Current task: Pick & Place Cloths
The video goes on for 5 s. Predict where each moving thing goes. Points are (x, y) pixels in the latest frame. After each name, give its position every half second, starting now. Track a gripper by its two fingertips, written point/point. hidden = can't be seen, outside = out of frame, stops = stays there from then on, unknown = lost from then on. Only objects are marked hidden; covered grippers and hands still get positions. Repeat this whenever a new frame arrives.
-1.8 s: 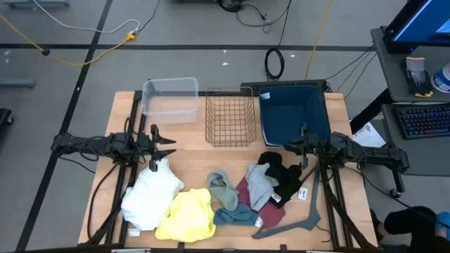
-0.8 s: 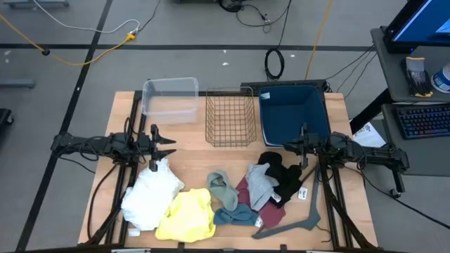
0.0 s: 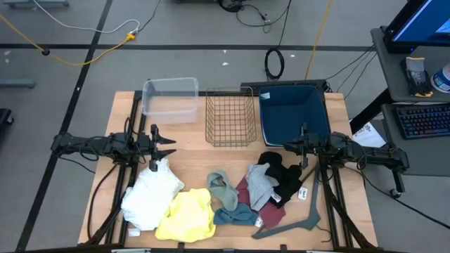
robot's right gripper: (281, 143)/(281, 143) (281, 143)/(281, 143) (281, 143)/(281, 143) (281, 143)/(281, 143) (281, 143)/(281, 143) (281, 143)/(281, 143) (281, 143)/(281, 143) (283, 154)/(283, 154) (281, 170)/(280, 168) (268, 188)/(267, 185) (242, 201)/(240, 194)

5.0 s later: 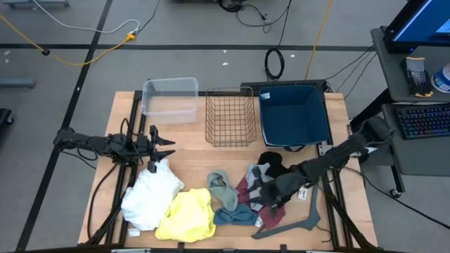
gray-green cloth: (222, 189) (222, 189) (222, 189) (222, 189) (222, 189) (222, 188) (222, 187) (222, 185) (218, 182) (213, 179) (215, 179)
robot's left gripper: (176, 144)/(175, 151) (175, 146)/(175, 154) (175, 146)/(175, 154) (175, 146)/(175, 154) (175, 146)/(175, 154) (176, 146)/(175, 154) (174, 151)/(172, 158) (179, 153)/(176, 162) (193, 159)/(191, 169) (211, 162)/(207, 178) (221, 165)/(219, 175)
robot's right gripper: (242, 201)/(240, 194) (235, 197)/(233, 184) (235, 198)/(233, 185) (235, 199)/(233, 186) (228, 202)/(227, 190) (229, 193)/(229, 192) (223, 187)/(223, 187) (220, 175)/(220, 175) (215, 168)/(215, 168) stops

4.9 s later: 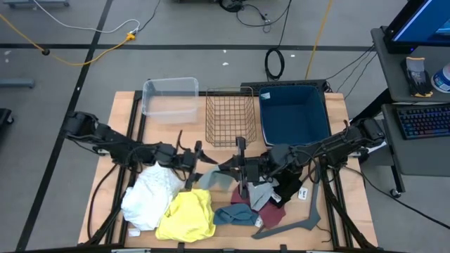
gray-green cloth: (214, 179) (216, 179) (214, 183) (212, 168) (202, 148) (186, 120) (173, 96) (171, 86) (171, 78) (170, 80) (167, 90)
robot's left gripper: (219, 165)/(217, 177) (221, 176)/(220, 180) (220, 176)/(220, 177) (214, 159)/(214, 159) (197, 139)/(197, 139) (179, 111)/(179, 111) (164, 86)/(164, 86) (153, 70)/(153, 70) (162, 66)/(162, 66) (168, 68)/(168, 68) (165, 79)/(165, 79)
robot's right gripper: (214, 169)/(214, 169) (214, 170)/(214, 170) (215, 177)/(214, 174) (227, 199)/(225, 194) (243, 202)/(241, 197) (256, 196)/(255, 191) (266, 199)/(265, 194) (275, 203)/(274, 198) (279, 206)/(278, 201) stops

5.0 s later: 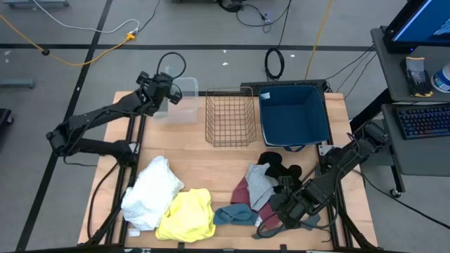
gray-green cloth: (167, 90) (168, 100) (167, 106) stops
robot's left gripper: (165, 79)/(165, 79) (166, 87)/(166, 87) (168, 94)/(168, 94) (172, 98)/(173, 98) (172, 98)/(176, 101) (169, 91)/(177, 97) (177, 96)/(183, 103) (188, 110)/(191, 119) (192, 120)/(192, 130) (192, 124)/(193, 134) (192, 123)/(193, 134)
robot's right gripper: (278, 206)/(277, 202) (277, 207)/(277, 202) (276, 209)/(276, 204) (276, 209)/(276, 204) (276, 209)/(276, 204) (274, 209)/(274, 205) (269, 208)/(268, 203) (253, 213)/(251, 207) (247, 218)/(243, 208) (241, 222)/(237, 210) (236, 221)/(233, 210)

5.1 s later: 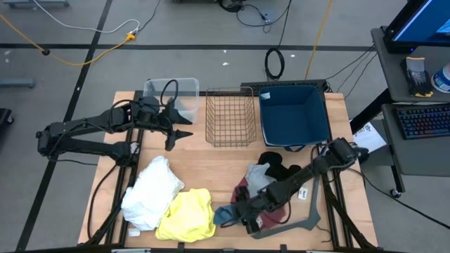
blue cloth: (236, 215) (233, 216) (229, 212) (224, 197) (220, 178) (216, 160) (215, 157) (213, 157) (207, 157) (203, 157) (201, 155)
robot's left gripper: (192, 124)/(193, 134) (192, 124)/(193, 134) (193, 128)/(193, 138) (194, 133)/(193, 144) (197, 139)/(195, 150) (209, 145)/(206, 156) (214, 148)/(210, 159) (214, 151)/(209, 162) (215, 151)/(210, 162) (215, 151)/(210, 161) (212, 156)/(212, 157)
robot's right gripper: (235, 220)/(232, 209) (233, 216)/(232, 214) (232, 213)/(231, 213) (232, 192)/(232, 192) (227, 171)/(227, 170) (221, 156)/(221, 156) (220, 151)/(220, 151) (220, 151)/(220, 151) (212, 153)/(212, 152) (208, 153)/(208, 152) (210, 160)/(210, 154)

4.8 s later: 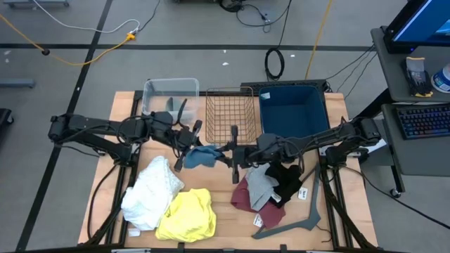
blue cloth: (201, 157) (200, 151) (199, 146) (189, 124) (177, 98) (174, 85) (172, 84) (171, 96) (170, 100) (173, 103) (176, 104)
robot's left gripper: (213, 156)/(212, 156) (214, 151)/(214, 151) (215, 136)/(215, 136) (201, 109)/(201, 109) (180, 77)/(180, 77) (175, 65)/(175, 65) (171, 65)/(171, 65) (166, 76)/(166, 76) (166, 83)/(166, 83) (171, 90)/(171, 90) (173, 95)/(173, 95)
robot's right gripper: (209, 155)/(209, 152) (213, 165)/(213, 156) (224, 174)/(223, 164) (237, 176)/(235, 167) (246, 183)/(245, 173) (255, 193)/(253, 183) (257, 195)/(256, 186) stops

